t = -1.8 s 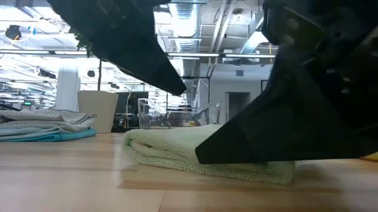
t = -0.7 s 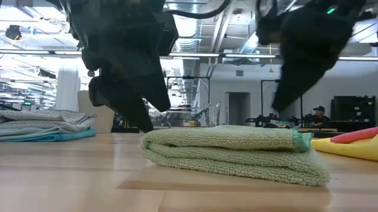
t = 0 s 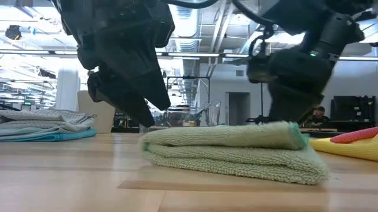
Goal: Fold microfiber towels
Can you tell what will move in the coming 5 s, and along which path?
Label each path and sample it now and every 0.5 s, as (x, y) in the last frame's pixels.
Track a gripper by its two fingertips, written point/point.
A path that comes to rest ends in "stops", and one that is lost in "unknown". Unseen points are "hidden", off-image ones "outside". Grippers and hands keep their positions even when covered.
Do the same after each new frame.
light green microfiber towel: (234, 153) (221, 153) (163, 135) (104, 118) (45, 100) (43, 87) (43, 92) (43, 90) (45, 111) stops
robot's left gripper: (152, 126)/(165, 111) (143, 118)/(154, 105) (93, 59)/(99, 44) (55, 32)/(61, 15) (42, 29)/(47, 12) (42, 28)/(47, 13) (42, 29)/(48, 15) (42, 31)/(48, 19) (45, 33)/(53, 22) (49, 60)/(65, 54) (66, 77)/(81, 76)
robot's right gripper: (268, 151)/(271, 154) (241, 152)/(241, 152) (168, 128)/(168, 128) (103, 86)/(104, 86) (77, 67)/(78, 67) (77, 57)/(78, 57) (79, 68)/(80, 68) (77, 70)/(80, 70) (88, 73)/(102, 74) (177, 31)/(180, 42) outside

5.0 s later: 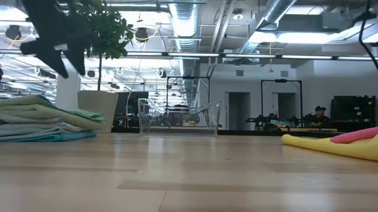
light green microfiber towel: (45, 111) (45, 111) (45, 111) (45, 112) (44, 110) (39, 105) (41, 109) stops
robot's left gripper: (66, 77)/(81, 76) (66, 97)/(80, 97) (65, 115)/(79, 114) (67, 115)/(78, 113) (70, 108)/(71, 108) (51, 95)/(52, 95) (72, 89)/(82, 85) (64, 91)/(78, 87) (131, 58)/(136, 44) (175, 1)/outside outside

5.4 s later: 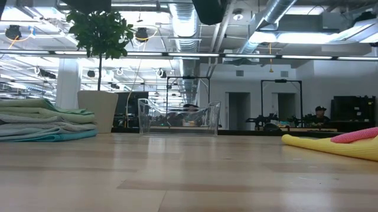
pink microfiber towel: (359, 135) (360, 135) (363, 131) (353, 74) (341, 68) (335, 65) (333, 64) (327, 63) (314, 58) (284, 50) (208, 45)
robot's left gripper: outside outside outside outside (264, 18)/outside (259, 60)/(273, 49) (274, 71)/(290, 57) (307, 96)/(331, 85) (296, 121)/(298, 121) (186, 20)/(186, 20) outside

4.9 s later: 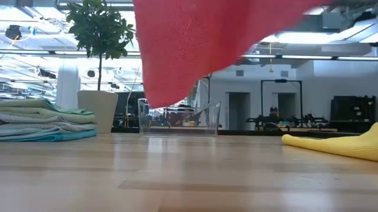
pink microfiber towel: (204, 35) (224, 81) (210, 97) (201, 113) (204, 117) (210, 75) (189, 59) (198, 90) (207, 121) (213, 140) (213, 140)
robot's left gripper: outside outside (107, 10)/(107, 10) (109, 89)/(109, 89) (126, 91)/(126, 91) (77, 27)/(77, 27) outside (80, 71)/(80, 71) (101, 107)/(101, 107) (120, 121)/(115, 121) (115, 129)/(103, 134)
robot's right gripper: outside outside outside (257, 80)/(259, 79) (256, 86)/(257, 85) outside outside (265, 53)/(266, 54) (256, 99)/(257, 100) (259, 103)/(260, 104) (260, 104)/(261, 104)

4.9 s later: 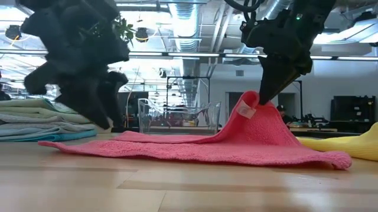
robot's left gripper: (120, 125)/(108, 129) (119, 128)/(110, 132) (121, 138)/(113, 144) (119, 137)/(118, 137) (121, 131)/(121, 131) (120, 131)/(120, 131) (127, 128)/(127, 128) stops
robot's right gripper: (260, 104)/(261, 104) (261, 105)/(262, 105) (262, 105)/(263, 105) (263, 105)/(264, 105) (267, 107)/(268, 107) (278, 125)/(281, 123) (289, 107)/(290, 104) (298, 144)/(297, 137) (293, 140)/(292, 134) (280, 141)/(281, 134) (277, 131)/(277, 131)

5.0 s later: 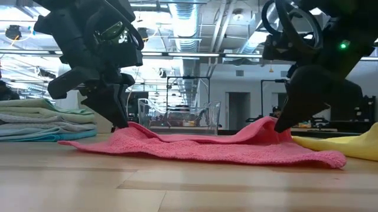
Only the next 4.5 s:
pink microfiber towel: (209, 145) (207, 145) (206, 145) (205, 145) (203, 145) (201, 145) stops
robot's left gripper: (126, 129)/(126, 129) (128, 127)/(122, 131) (127, 130)/(121, 134) (126, 139)/(120, 144) (121, 141)/(120, 141) (124, 134)/(123, 135) (124, 134)/(121, 137) (126, 129)/(126, 129) (123, 123)/(123, 123) (124, 113)/(124, 113)
robot's right gripper: (277, 131)/(277, 131) (279, 130)/(279, 130) (279, 131)/(279, 130) (282, 132)/(282, 132) (282, 133)/(282, 132) (285, 135)/(285, 134) (285, 135)/(285, 134) (288, 136)/(288, 136) (297, 107)/(297, 107) (304, 104)/(299, 101)

